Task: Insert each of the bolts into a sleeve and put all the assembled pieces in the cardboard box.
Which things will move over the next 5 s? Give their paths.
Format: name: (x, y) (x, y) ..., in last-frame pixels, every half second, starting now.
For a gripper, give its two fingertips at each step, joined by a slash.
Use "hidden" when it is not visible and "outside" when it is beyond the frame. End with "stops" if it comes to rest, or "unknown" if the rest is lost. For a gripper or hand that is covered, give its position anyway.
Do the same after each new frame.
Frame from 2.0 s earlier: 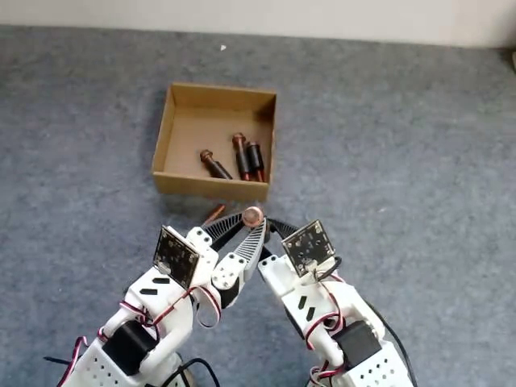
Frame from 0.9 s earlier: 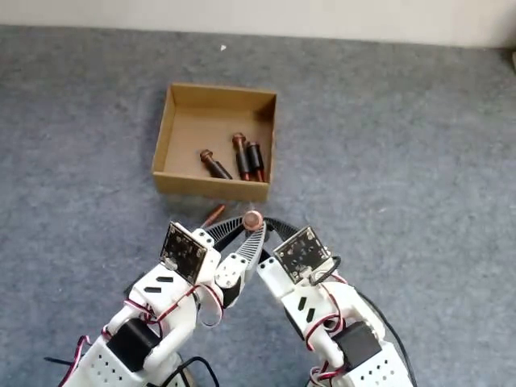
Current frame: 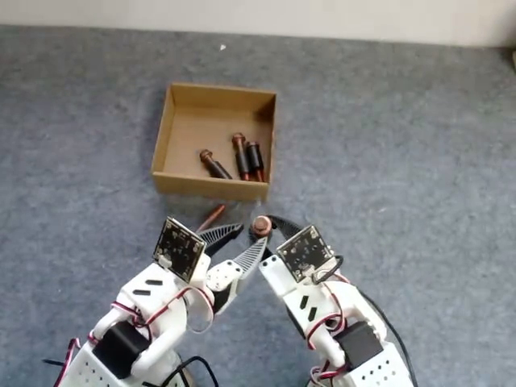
copper bolt: (260, 230) (273, 227) (281, 219) (274, 193) (252, 157) (247, 152) (248, 162) hidden (247, 164) stops
black sleeve: (260, 232) (272, 230) (281, 223) (273, 196) (252, 159) hidden (247, 168) hidden (247, 168) stops
left gripper: (244, 225)/(267, 237) (200, 217)/(214, 223) (160, 214)/(166, 214) (141, 225)/(147, 226) (141, 223)/(147, 225) (133, 222)/(139, 223) (107, 221)/(115, 222) (49, 238)/(59, 239) (26, 257)/(34, 256) (16, 264)/(24, 263) (16, 264)/(24, 263)
right gripper: (251, 231)/(268, 215) (262, 226)/(280, 213) (270, 218)/(289, 207) (261, 191)/(282, 181) (240, 155)/(260, 147) (237, 148)/(255, 141) (240, 156)/(262, 149) (215, 200)/(237, 189) (163, 279)/(179, 259) (131, 301)/(147, 275) (125, 303)/(141, 276)

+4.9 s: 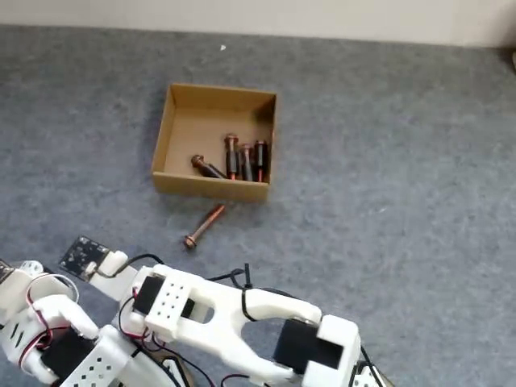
copper bolt: (204, 227) (204, 227) (204, 227) (204, 227) (204, 227) (204, 227) hidden (215, 219) stops
black sleeve: hidden hidden hidden hidden hidden (166, 292) (185, 296) (183, 297) (185, 302) (186, 308) (196, 301)
right gripper: (125, 305)/(141, 277) (125, 297)/(143, 271) (125, 289)/(145, 265) (126, 285)/(146, 264) (142, 293)/(156, 272) (161, 298)/(172, 277) (196, 263)/(209, 243) (168, 285)/(185, 263) (173, 298)/(188, 279) (178, 311)/(191, 295) (190, 309)/(201, 295)

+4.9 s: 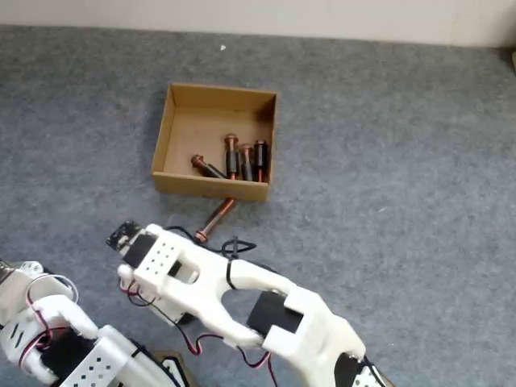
black sleeve: (188, 313) (220, 265) hidden (235, 235) (237, 237) (233, 238) (231, 240) hidden hidden hidden hidden
right gripper: (182, 322)/(193, 307) (217, 263)/(228, 249) (229, 228)/(235, 214) (233, 240)/(240, 226) (235, 242)/(243, 228) (231, 243)/(240, 229) (229, 246)/(238, 232) (227, 240)/(237, 227) (225, 231)/(236, 219) (226, 231)/(237, 219) (226, 237)/(237, 225)

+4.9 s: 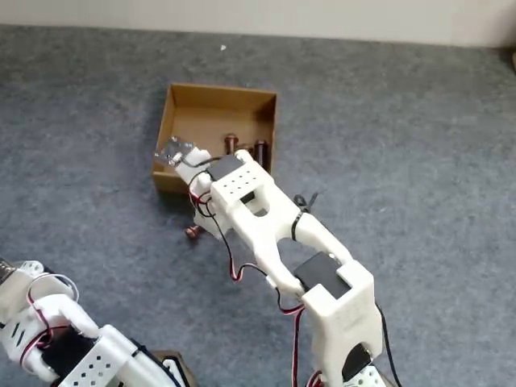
black sleeve: hidden hidden hidden hidden hidden hidden hidden (289, 218) (297, 220) (304, 220) (307, 219)
left gripper: (16, 264)/(24, 263) (16, 264)/(24, 263) (16, 264)/(24, 263) (16, 264)/(24, 263) (16, 264)/(24, 263) (16, 264)/(24, 263) (17, 263)/(25, 261) (55, 251)/(62, 250) (104, 246)/(111, 247) (142, 239)/(150, 243) (171, 226)/(180, 234)
right gripper: (225, 234)/(236, 223) (230, 247)/(242, 235) (226, 249)/(238, 237) (228, 254)/(240, 242) (229, 256)/(240, 244) (229, 251)/(240, 239) (235, 239)/(248, 227) (267, 226)/(283, 219) (289, 224)/(307, 219) (296, 226)/(313, 222) (299, 224)/(317, 221)

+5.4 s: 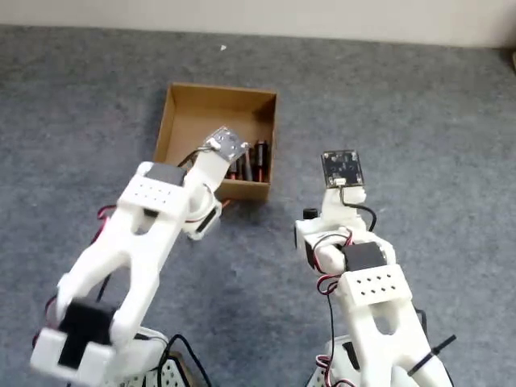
copper bolt: (210, 219) (211, 220) (210, 222) (204, 240) (198, 268) (198, 268) (198, 268) (198, 268) (198, 268) (199, 264) (198, 263)
black sleeve: (310, 218) (310, 218) (310, 218) (317, 216) (321, 215) stops
left gripper: (193, 215)/(204, 227) (198, 222)/(206, 230) (193, 222)/(197, 231) (184, 234)/(184, 245) (180, 245)/(181, 266) (173, 236)/(187, 241) (173, 248)/(202, 239) (168, 278)/(233, 258) (169, 289)/(239, 262) (168, 278)/(218, 246) (170, 273)/(185, 253)
right gripper: (302, 223)/(320, 220) (302, 223)/(320, 220) (302, 223)/(320, 220) (308, 221)/(326, 219) (312, 220)/(330, 218) stops

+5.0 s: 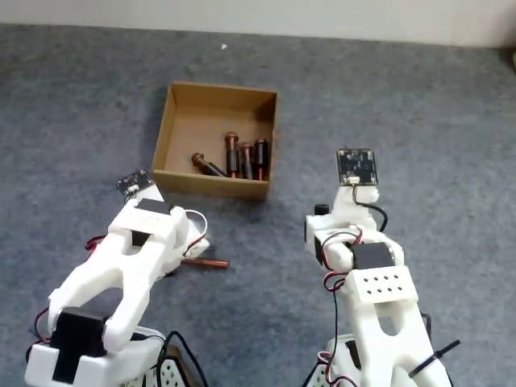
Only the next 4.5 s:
copper bolt: (199, 261) (183, 265) (176, 236) (170, 208) (190, 200) (228, 191) (258, 189) (262, 197) (264, 206) (269, 223)
black sleeve: (322, 214) (321, 213) (320, 212) (319, 210) (296, 219) (279, 224) (273, 225) (268, 229) stops
left gripper: (169, 274)/(185, 253) (170, 255)/(184, 245) (166, 225)/(181, 218) (161, 196)/(178, 192) (182, 184)/(200, 182) (219, 172)/(239, 173) (250, 170)/(270, 174) (254, 180)/(274, 186) (256, 189)/(279, 196) (260, 206)/(289, 215)
right gripper: (313, 219)/(331, 216) (312, 218)/(330, 216) (310, 216)/(329, 215) (307, 213)/(328, 215) (285, 222)/(304, 221) (268, 227)/(287, 222) (263, 230)/(281, 222) (260, 236)/(276, 225) stops

